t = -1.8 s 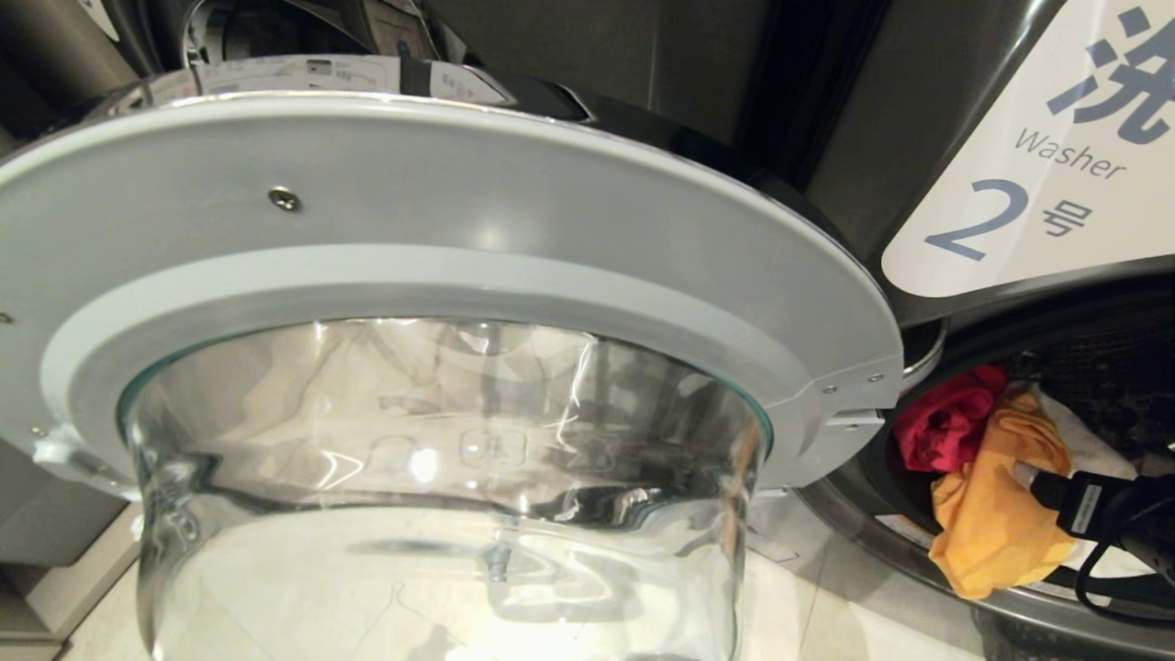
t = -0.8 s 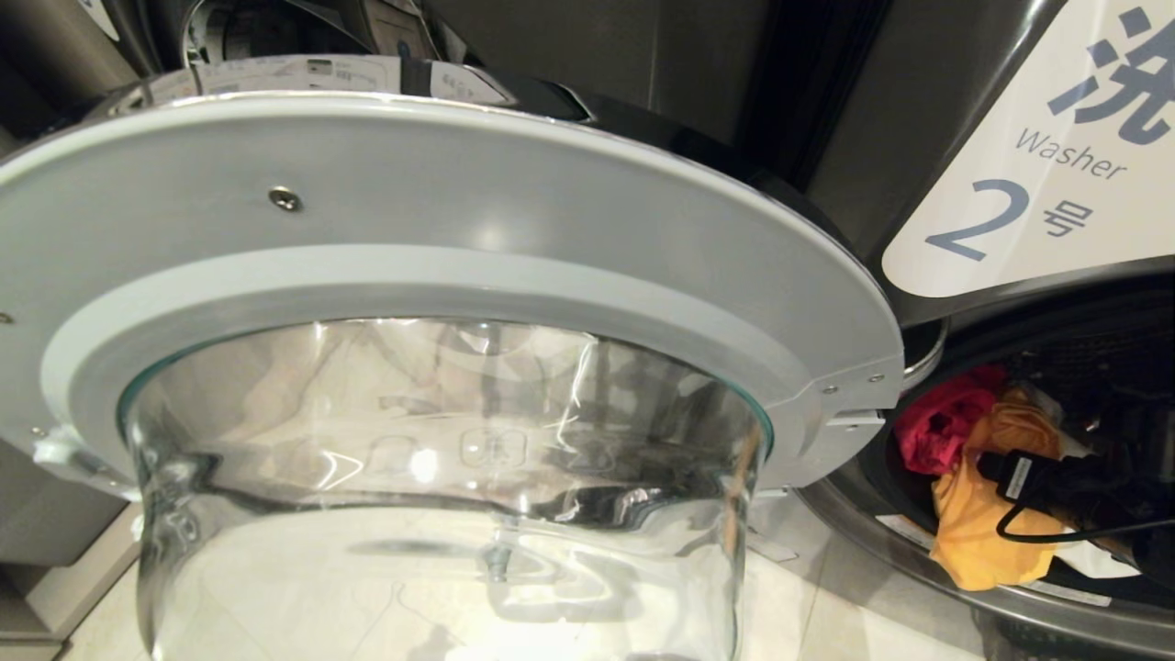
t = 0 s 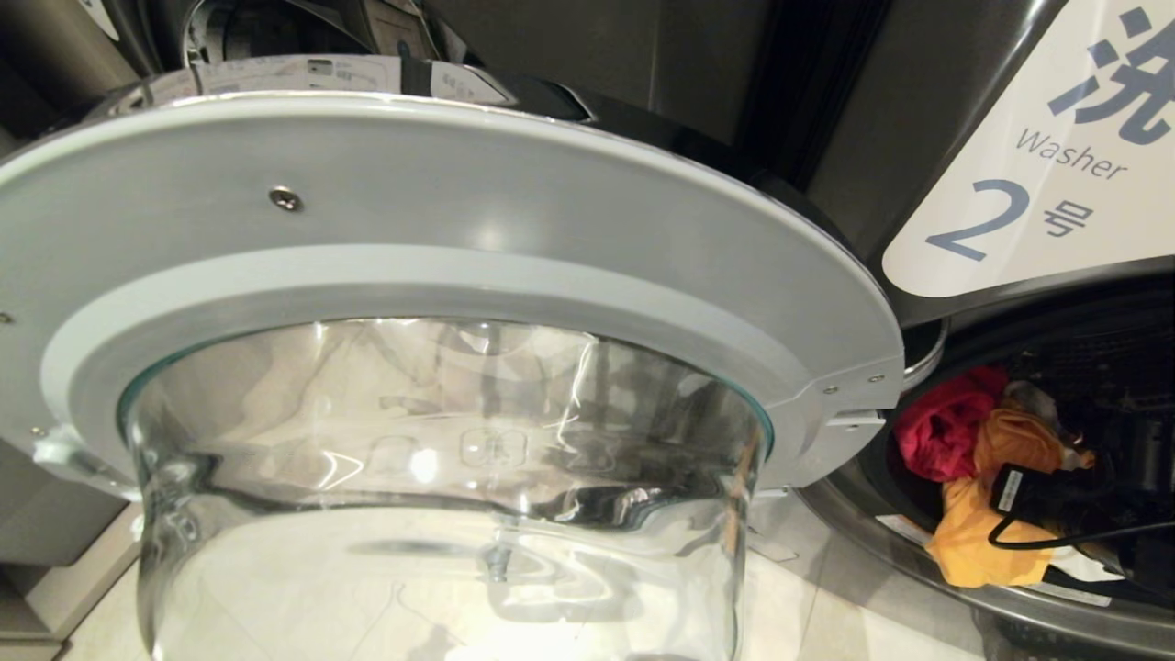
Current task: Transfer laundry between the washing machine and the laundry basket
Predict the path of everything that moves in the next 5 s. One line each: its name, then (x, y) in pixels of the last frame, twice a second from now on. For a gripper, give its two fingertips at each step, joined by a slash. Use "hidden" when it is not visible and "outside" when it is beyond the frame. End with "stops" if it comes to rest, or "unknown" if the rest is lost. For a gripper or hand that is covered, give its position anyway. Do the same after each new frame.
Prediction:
yellow garment: (1001, 501) (1014, 510) (1069, 549) (1121, 582) (1154, 543) hidden (1149, 562) (1158, 552) (1168, 542) hidden (1160, 531)
white garment: (1065, 485) (1065, 481) (1067, 472) (1074, 492) (1063, 547) (1037, 581) stops
red garment: (949, 426) (953, 431) (968, 444) (964, 455) (957, 454) (958, 446) (957, 455) (957, 459) (957, 459) (955, 452) (951, 439)
robot's right gripper: (992, 475)/(1047, 492) (1031, 492)/(1055, 500) (1109, 532)/(1138, 541) outside outside outside stops

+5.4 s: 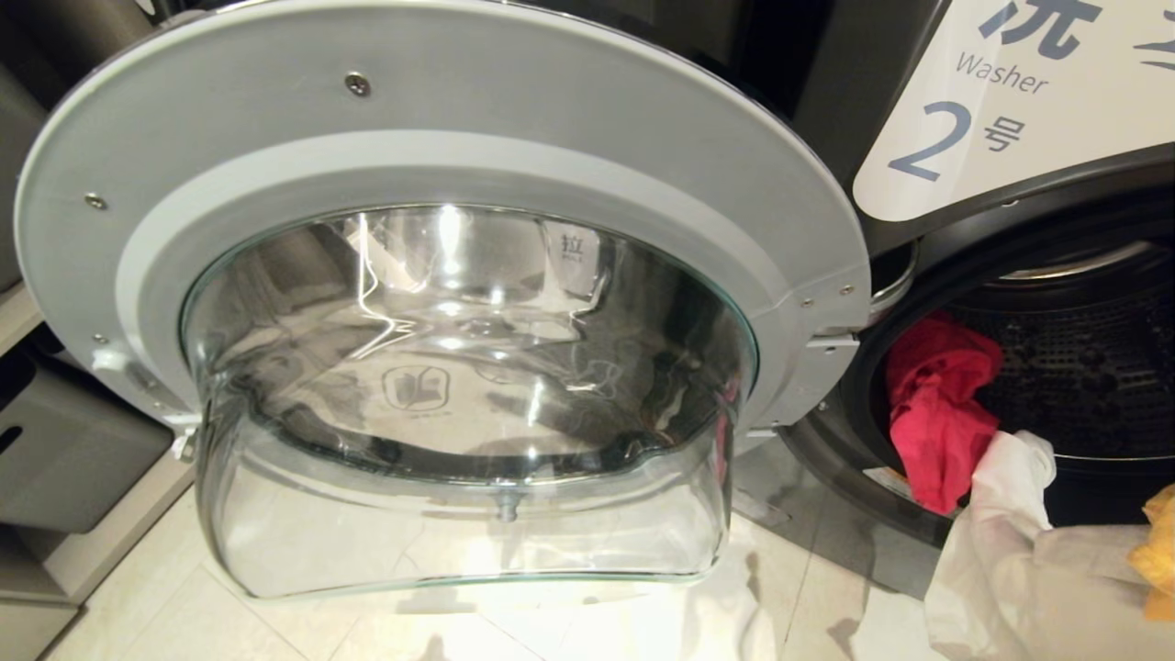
yellow garment: (1158, 553) (1143, 520) (1142, 533) (1142, 549) (1142, 566) hidden hidden hidden hidden (1090, 485) (1055, 463)
white garment: (1037, 573) (1003, 561) (963, 570) (922, 581) (881, 591) (924, 591) (1051, 588) (1039, 592) (1005, 597) (970, 601) (931, 580)
red garment: (940, 408) (856, 377) (733, 365) (608, 355) (483, 345) stops
robot's right gripper: outside outside outside outside outside outside outside outside outside outside (1142, 403)/(1169, 408)

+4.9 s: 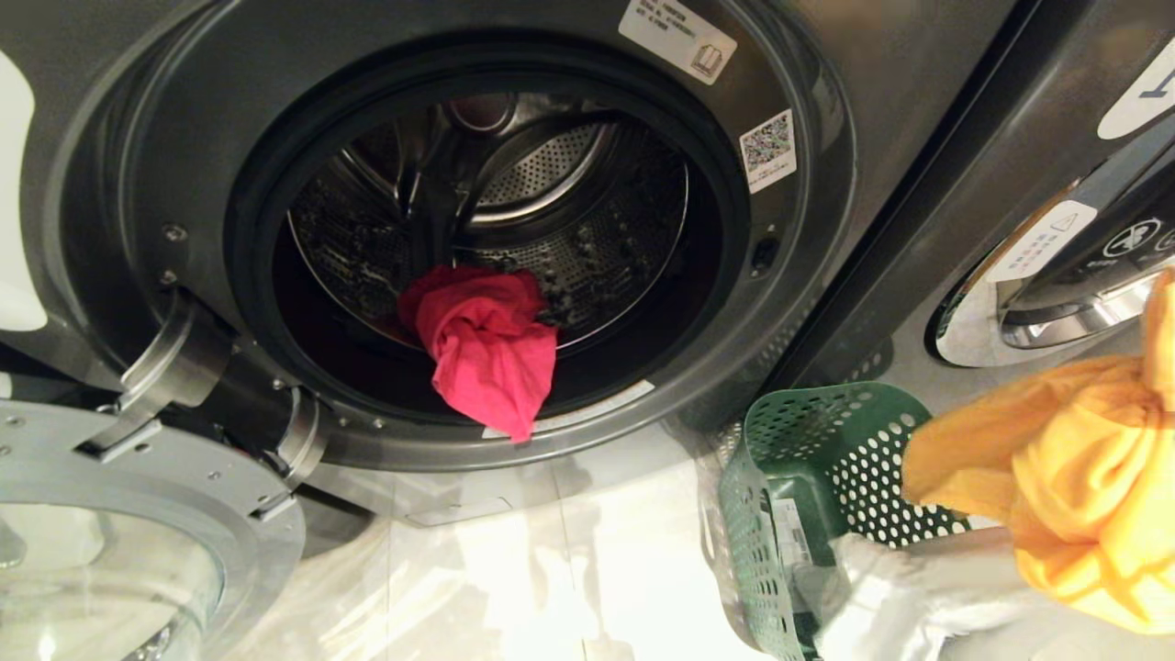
yellow garment: (1069, 470) (1009, 451) (830, 514) (805, 516) (780, 518) (780, 518) (831, 547) (886, 579) (938, 608) (978, 627) (1013, 643)
white garment: (936, 588) (913, 559) (848, 551) (840, 549) (832, 547) (832, 547) (892, 574) (957, 603) (1013, 628) hidden hidden
red garment: (483, 345) (483, 345) (483, 345) (483, 345) (483, 345) (483, 345) (563, 343) (649, 340) (734, 341) (810, 362) (876, 380)
robot's right gripper: outside (1048, 396)/(1071, 399) (982, 414)/(1041, 420) (1031, 385)/(1127, 394) (1171, 465)/outside outside outside outside (1172, 503)/outside (1087, 585)/outside (989, 521)/(1097, 495)

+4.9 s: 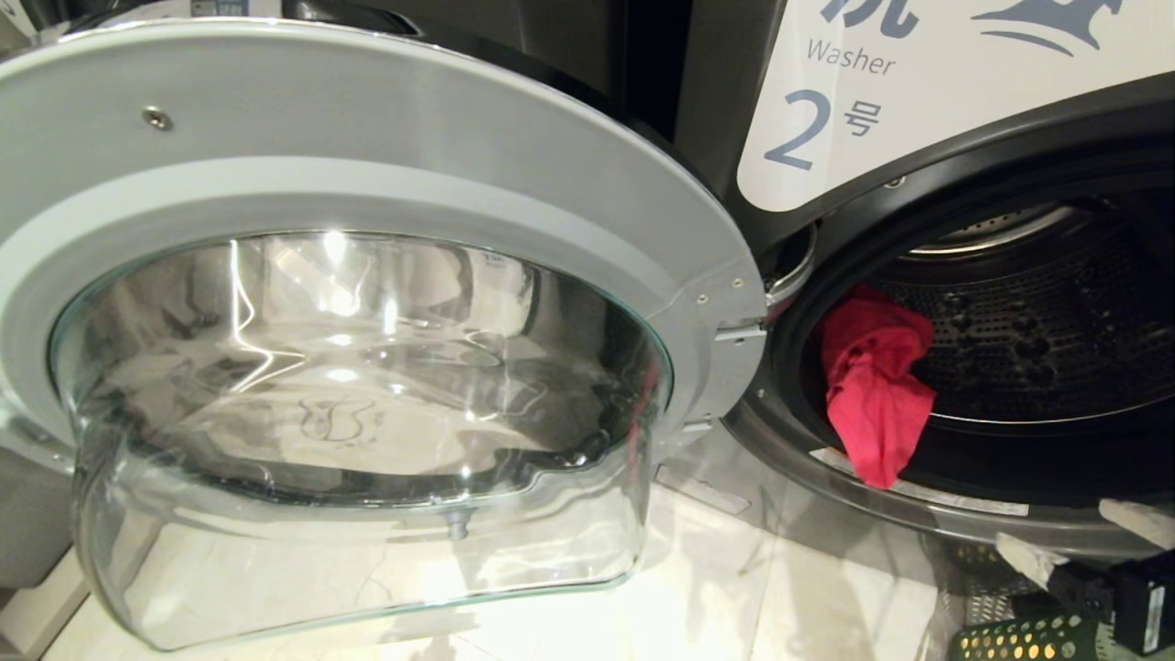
red garment: (876, 380) (876, 380) (876, 380) (876, 380) (876, 379) (876, 378) (880, 378) (918, 391) (971, 411) (995, 424) (1019, 437)
robot's right gripper: (1000, 531)/(1110, 503) (908, 477)/(1000, 469) (849, 435)/(928, 442) (818, 396)/(894, 410) (814, 394)/(890, 409) (833, 405)/(866, 411) (867, 396)/(871, 397) (940, 408)/(945, 408) (1133, 415)/(1140, 415) outside outside

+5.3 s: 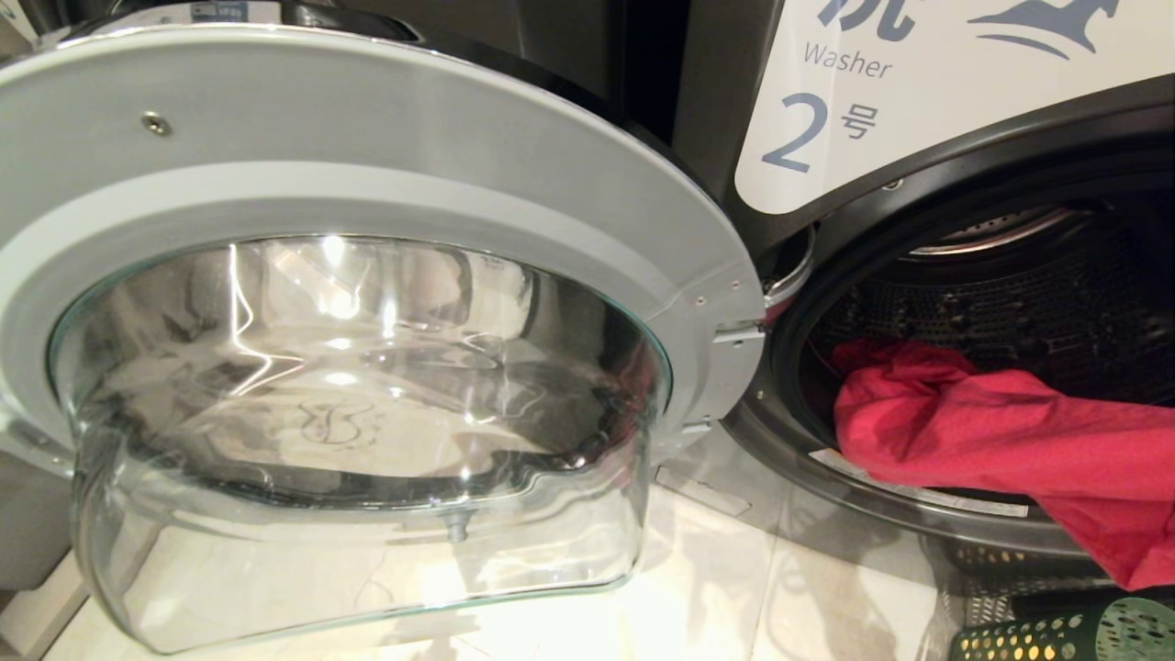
yellow garment: (1013, 643) (1013, 643) (1013, 643) (1013, 643) (1013, 643) (973, 624) (881, 577) (827, 542) (815, 533) stops
white garment: hidden hidden hidden hidden hidden (1013, 628) (944, 605) (880, 577) (870, 569) stops
red garment: (1032, 444) (1036, 436) (1027, 460) (1014, 490) (1008, 503) (980, 479) (923, 436) (905, 424) (921, 412) (944, 393) (965, 381)

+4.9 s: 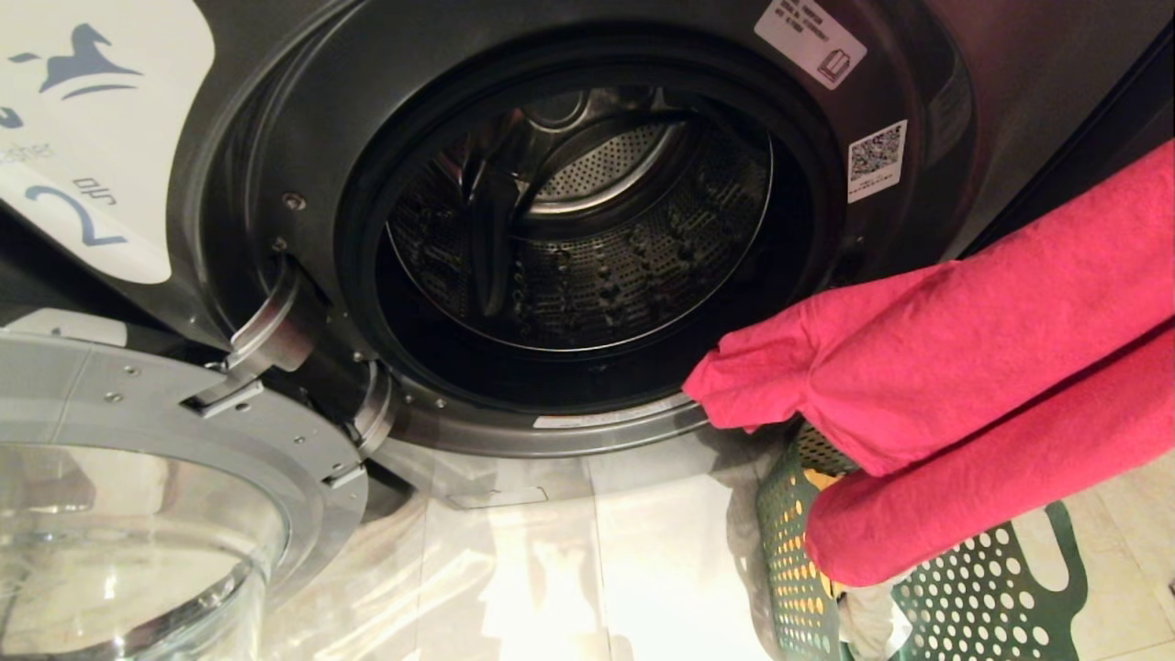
red garment: (964, 376) (974, 409) (984, 442) (989, 488) (956, 568) (878, 591) stops

